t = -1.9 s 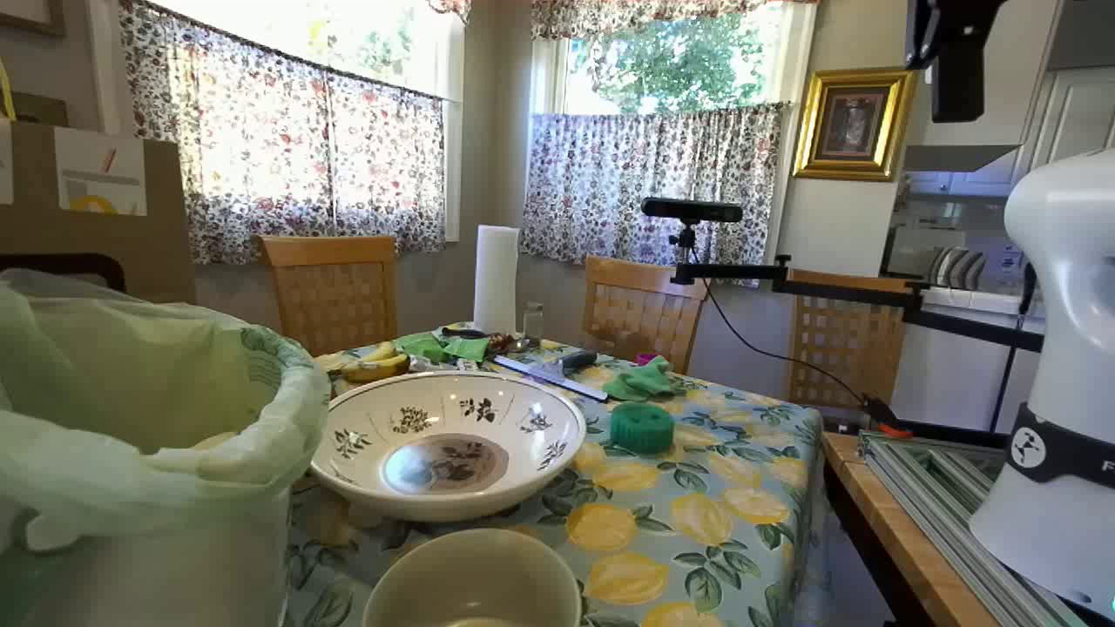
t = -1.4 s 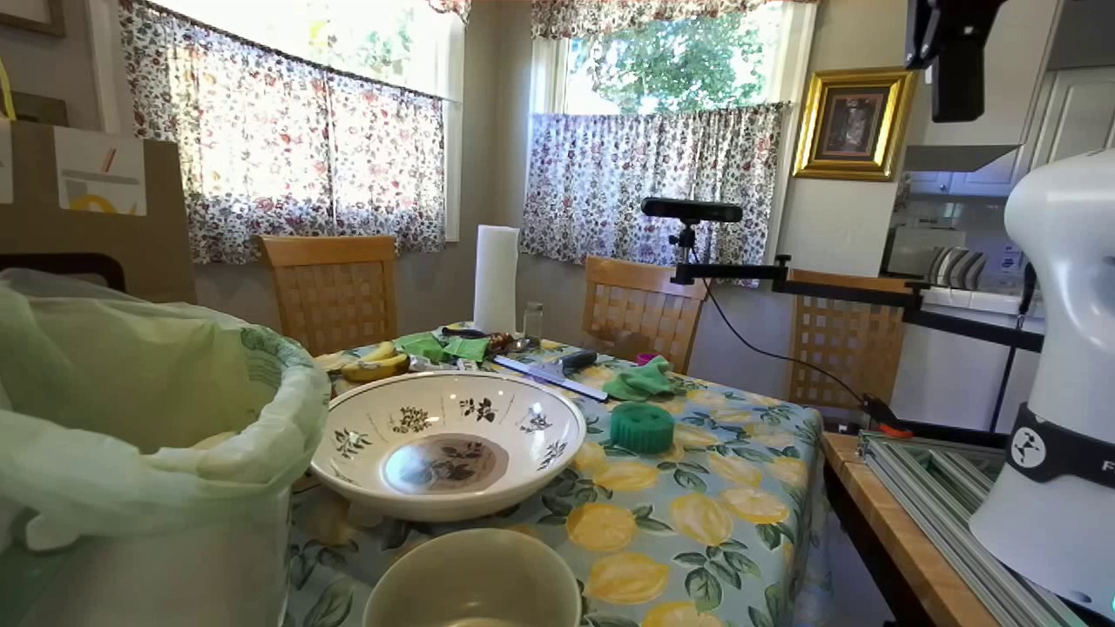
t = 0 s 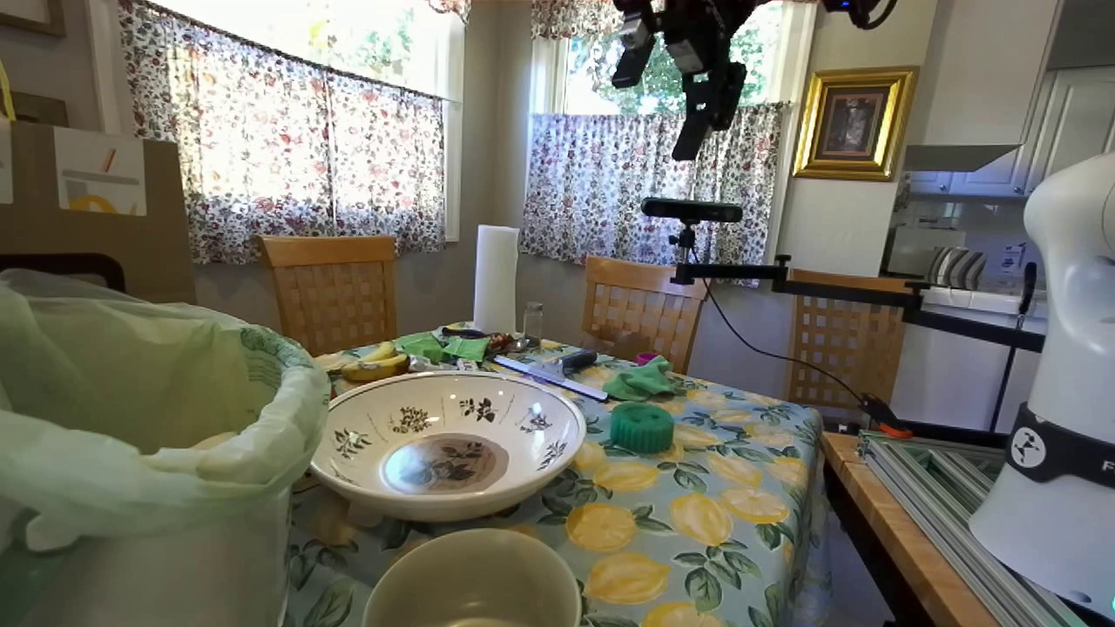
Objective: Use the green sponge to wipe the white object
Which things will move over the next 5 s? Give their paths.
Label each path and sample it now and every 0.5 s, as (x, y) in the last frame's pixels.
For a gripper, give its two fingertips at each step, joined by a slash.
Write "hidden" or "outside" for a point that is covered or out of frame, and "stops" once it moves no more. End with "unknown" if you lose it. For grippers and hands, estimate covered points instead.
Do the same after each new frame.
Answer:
gripper: (680, 158)/(627, 90) (644, 168)/(582, 119) (651, 172)/(589, 124) (650, 217)/(589, 185) (649, 260)/(592, 240) (653, 299)/(598, 288) (653, 303)/(597, 292) (653, 323)/(598, 322) (665, 349)/(614, 354) (677, 381)/(627, 394) (675, 392)/(626, 408)

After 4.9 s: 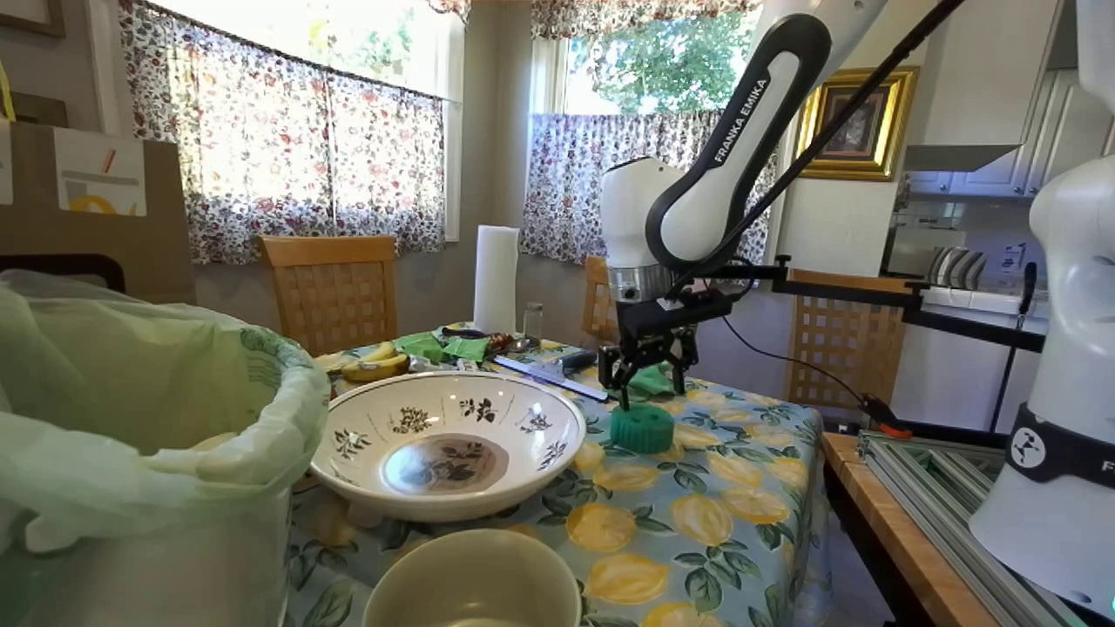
green sponge: (641, 427) (641, 427) (641, 427) (641, 427) (643, 427) (645, 426) (646, 409) (655, 396) (670, 392) (685, 387) (686, 384)
gripper: (676, 391)/(626, 407) (669, 391)/(619, 408) (659, 393)/(610, 410) (651, 404)/(608, 420) (634, 418)/(618, 424) (629, 419)/(624, 421) (632, 404)/(628, 405) (632, 372)/(627, 373) (659, 373)/(654, 375) (673, 376)/(668, 378) (672, 371)/(668, 373)

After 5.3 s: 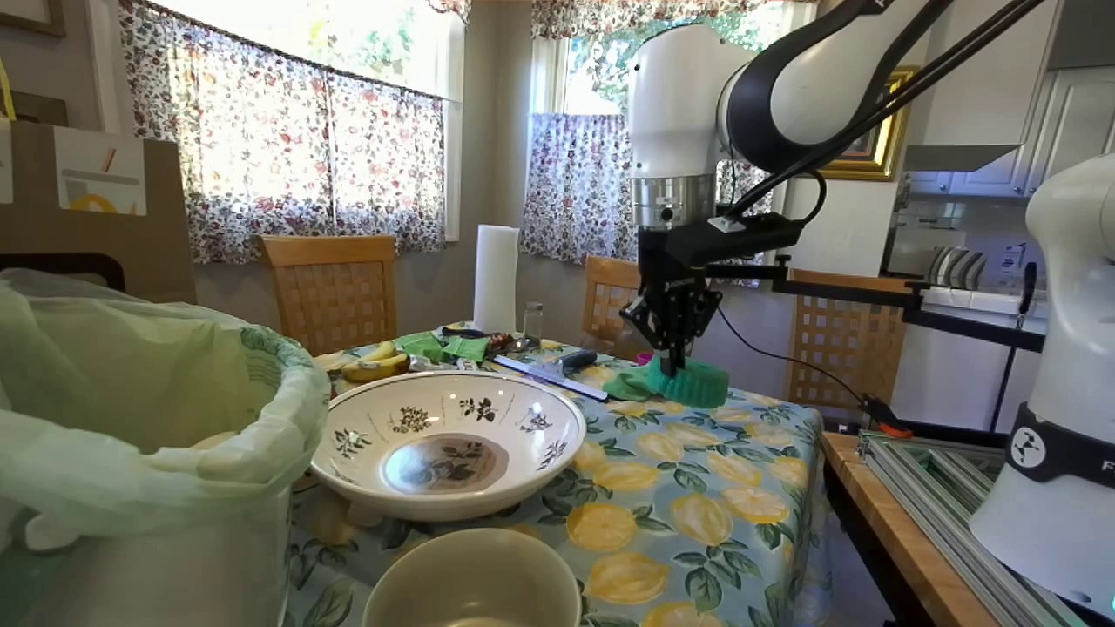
green sponge: (686, 381) (686, 381) (684, 388) (671, 410) (647, 415) (623, 420) (602, 432) (586, 455) (567, 482) (536, 519) (511, 550)
gripper: (673, 371)/(668, 372) (672, 371)/(668, 372) (671, 373)/(666, 375) (657, 402)/(652, 405) (606, 376)/(600, 379) (590, 403)/(584, 407) (590, 410)/(583, 414) (584, 439)/(578, 443) (542, 464)/(534, 469) (503, 501)/(495, 507) (488, 552)/(479, 559)

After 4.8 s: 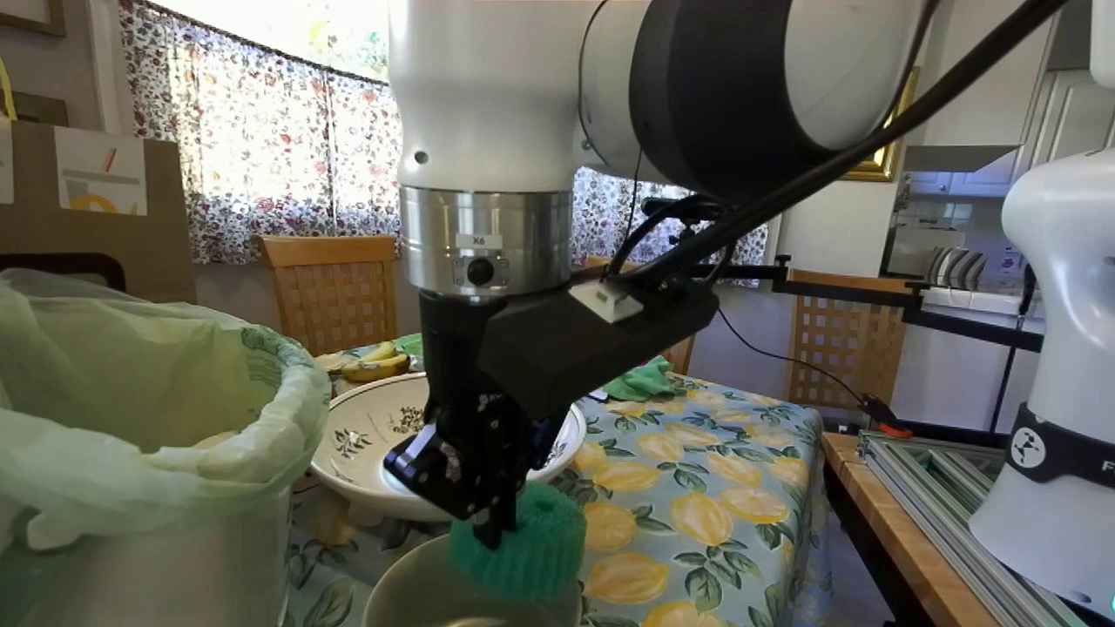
green sponge: (517, 542) (501, 564) (485, 586) (475, 597) (462, 612) (454, 608) (453, 594) (455, 590) (463, 596) (457, 613) (446, 585)
gripper: (495, 530)/(487, 536) (472, 574)/(463, 582) (459, 590)/(451, 597) (450, 600)/(442, 608) outside outside (426, 602)/(417, 610) (429, 594)/(420, 602) (438, 613)/(429, 622) outside (418, 603)/(409, 611)

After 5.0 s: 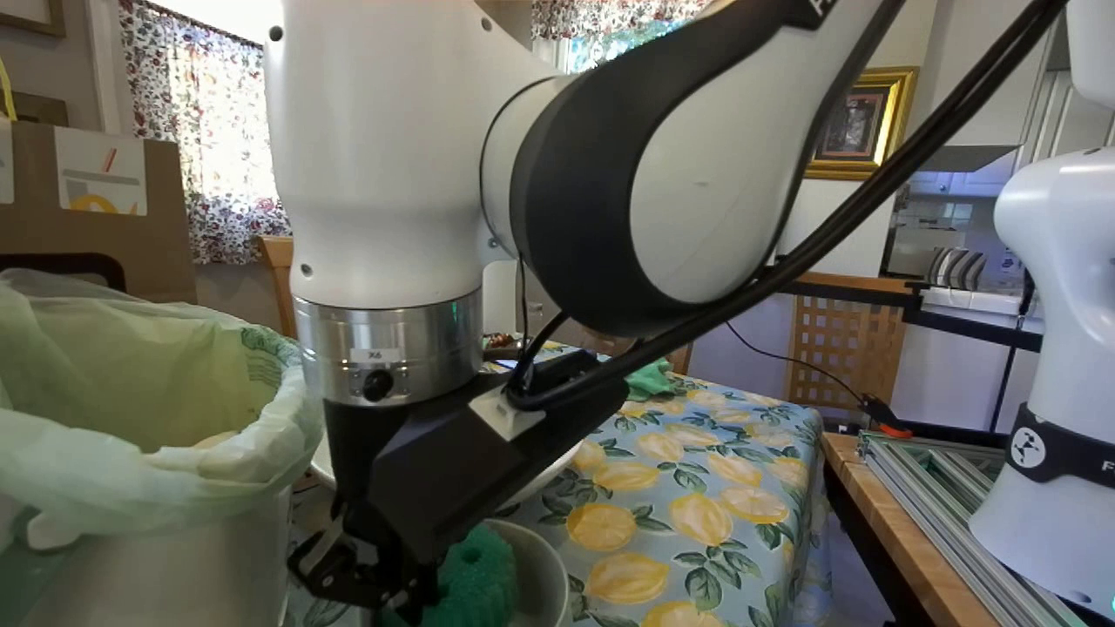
green sponge: (446, 585) (462, 570) (476, 590) hidden (437, 590) (459, 576) (474, 589) (474, 609) (445, 588) (442, 574) (434, 491)
gripper: (418, 603)/(409, 611) (435, 575)/(426, 582) (449, 609)/(440, 617) outside (410, 601)/(400, 609) (435, 583)/(426, 590) (451, 607)/(443, 616) outside (419, 597)/(409, 605) (419, 585)/(409, 593) (409, 500)/(400, 506)

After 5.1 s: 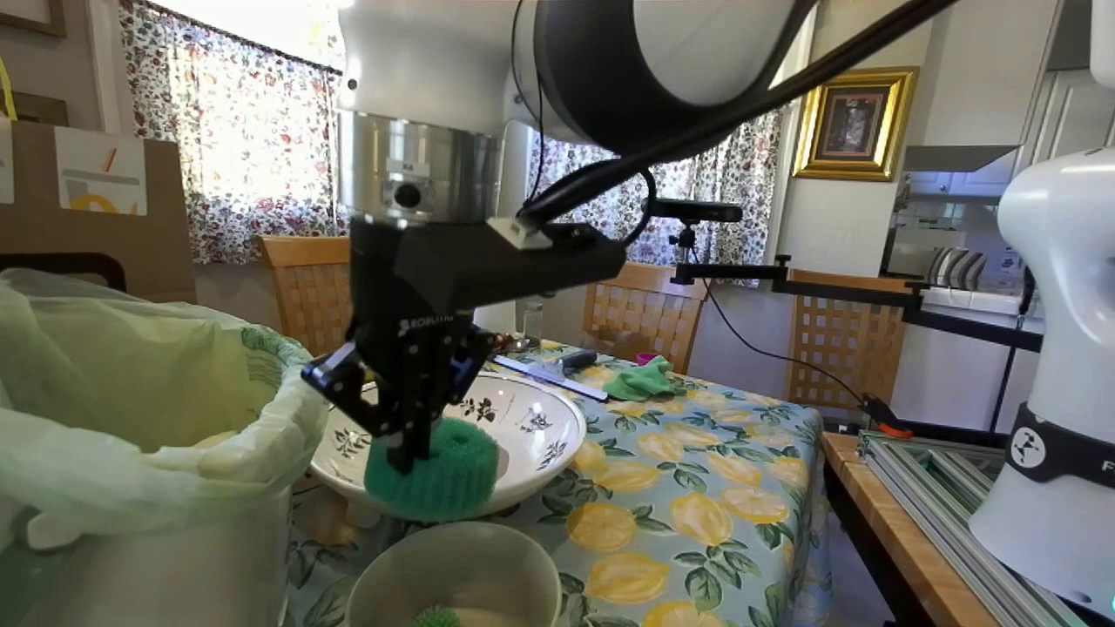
green sponge: (432, 468) (482, 413) (532, 357) (556, 346) (576, 342) (596, 350) (614, 372) (630, 387) (645, 395) (658, 403) (655, 419)
gripper: (409, 461)/(400, 466) (468, 378)/(461, 381) (517, 344)/(511, 346) (530, 343)/(524, 345) (551, 330)/(546, 332) (586, 351)/(582, 352) (609, 376)/(604, 378) (615, 376)/(611, 377) (638, 378)/(633, 380) (644, 401)/(640, 403) (642, 417)/(637, 420)

